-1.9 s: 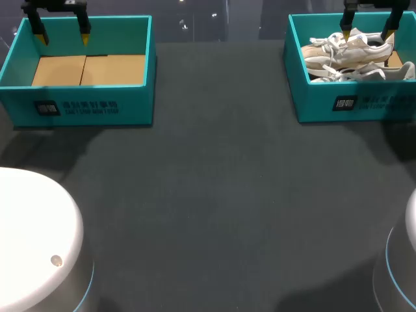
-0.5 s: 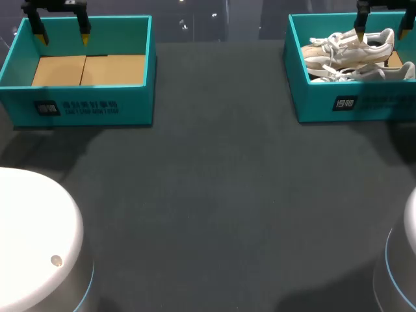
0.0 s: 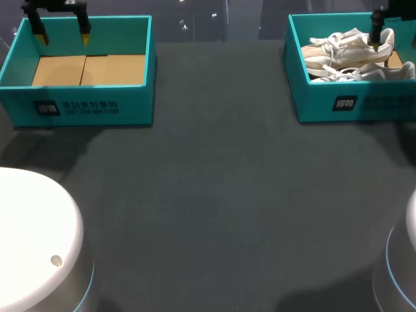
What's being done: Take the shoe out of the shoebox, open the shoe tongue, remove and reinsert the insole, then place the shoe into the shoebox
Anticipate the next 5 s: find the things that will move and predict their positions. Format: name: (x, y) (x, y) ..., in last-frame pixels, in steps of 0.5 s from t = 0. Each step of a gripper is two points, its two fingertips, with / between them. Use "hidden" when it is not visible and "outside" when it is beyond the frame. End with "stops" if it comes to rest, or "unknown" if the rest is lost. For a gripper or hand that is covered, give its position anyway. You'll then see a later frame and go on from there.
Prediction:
white sneaker: (364, 82) (364, 82) (364, 82) (364, 82) (364, 82) (364, 82) (364, 81) (364, 78) (365, 72) (367, 62) (369, 53)
robot's right gripper: (376, 52)/(410, 48) (386, 62)/outside (391, 69)/outside (395, 77)/outside (397, 82)/outside (397, 86)/outside (405, 87)/(411, 87) (407, 85)/(412, 84) (409, 82)/(414, 82) outside outside

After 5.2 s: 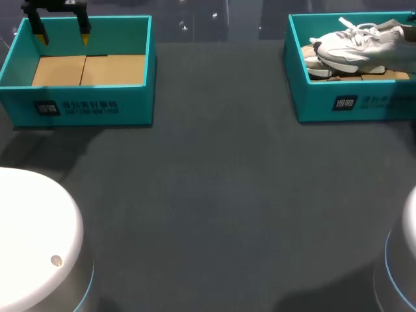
white sneaker: (369, 49) (365, 35) (355, 29) (332, 41) (297, 71) (279, 96) (268, 122) (258, 150) (248, 168) (239, 179) (230, 190)
robot's right gripper: outside outside outside (397, 26)/(403, 25) (365, 61)/(370, 61) (344, 95)/(349, 94) (344, 96)/(350, 96) (327, 140)/(333, 139) (306, 161)/(311, 161) (296, 175)/(301, 175) (290, 184)/(294, 183)

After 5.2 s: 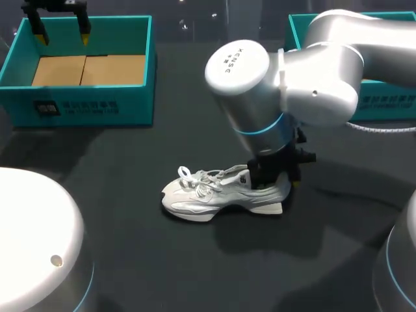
robot's right gripper: (288, 186)/(292, 186) (286, 191)/(290, 191) (284, 192)/(291, 191) (269, 186)/(302, 182) (273, 171)/(310, 159) (288, 173)/(321, 157) (290, 168)/(317, 150) (304, 174)/(319, 151) (310, 174)/(323, 150) (315, 177)/(324, 152) (320, 184)/(327, 156)

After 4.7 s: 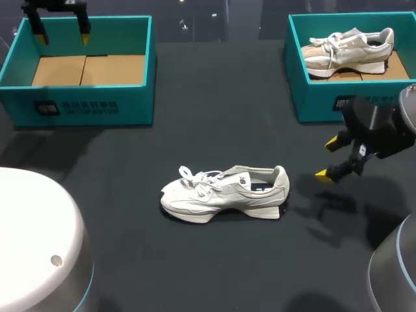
robot's right gripper: (318, 179)/(327, 153) (321, 185)/(328, 157) (322, 187)/(327, 158) (323, 187)/(327, 158) (322, 187)/(325, 160) (321, 192)/(323, 164) (319, 202)/(319, 174) (321, 206)/(320, 179) (315, 206)/(314, 178) (298, 207)/(299, 179) (284, 208)/(285, 179)

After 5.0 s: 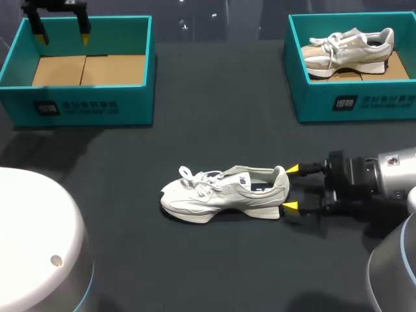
robot's left gripper: (50, 44)/(84, 44) (50, 44)/(84, 44) (50, 44)/(84, 44) (50, 44)/(84, 44) (50, 44)/(84, 44) (50, 44)/(84, 44) (50, 44)/(84, 44) (62, 51)/(98, 51) (90, 78)/(128, 80) (117, 112)/(158, 115) (133, 130)/(174, 132)
robot's right gripper: (284, 208)/(285, 179) (275, 210)/(276, 181) (267, 210)/(268, 182) (261, 213)/(261, 184) (257, 211)/(256, 185) stops

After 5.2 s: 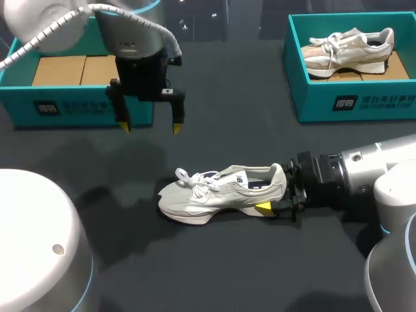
robot's left gripper: (133, 130)/(174, 131) (169, 155)/(209, 155) (200, 168)/(238, 167) (221, 173)/(257, 174) (220, 176)/(253, 180) (220, 180)/(239, 184) (225, 176)/(232, 177) (207, 169)/(208, 169) (174, 177)/(176, 177) (157, 187)/(170, 188) (164, 168)/(192, 169)

